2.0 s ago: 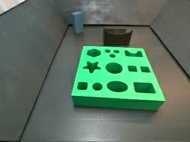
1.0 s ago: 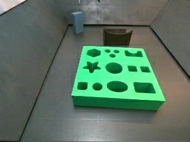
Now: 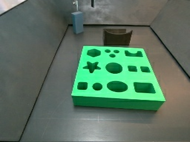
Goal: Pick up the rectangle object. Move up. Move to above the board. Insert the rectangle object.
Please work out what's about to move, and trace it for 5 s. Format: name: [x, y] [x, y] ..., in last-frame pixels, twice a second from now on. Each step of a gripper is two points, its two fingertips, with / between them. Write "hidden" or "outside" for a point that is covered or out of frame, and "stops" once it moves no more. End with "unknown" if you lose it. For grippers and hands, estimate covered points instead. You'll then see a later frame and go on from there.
blue rectangular block: [77, 23] [77, 23] [77, 23] [77, 23] [78, 22] [78, 21] [77, 19] [77, 14] [75, 8] [74, 1] hidden
gripper: [93, 7]/[78, 10] [89, 9]/[75, 12] [85, 12]/[72, 15] [84, 18]/[72, 21] [81, 19]/[75, 20] [80, 18]/[75, 20] [80, 17]/[74, 19] [80, 9]/[74, 11] [78, 0]/[72, 1] outside outside

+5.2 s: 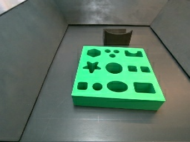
blue rectangular block: hidden hidden hidden hidden hidden [95, 0] [105, 0] [117, 0] [129, 0] [138, 0] [148, 9]

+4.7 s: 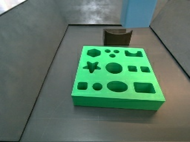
blue rectangular block: [141, 0] [152, 15] [162, 28] [163, 47] [165, 56] [164, 59] [161, 64] [158, 68] [154, 71] [154, 73] [154, 75]
gripper: outside [162, 5]/[142, 6] [170, 19]/[150, 21] [171, 44]/[152, 45] [172, 53]/[154, 55] [171, 57]/[153, 58] [167, 68]/[149, 68] [164, 68]/[148, 67] [162, 70]/[145, 70] [161, 72]/[145, 71] [161, 75]/[144, 74]

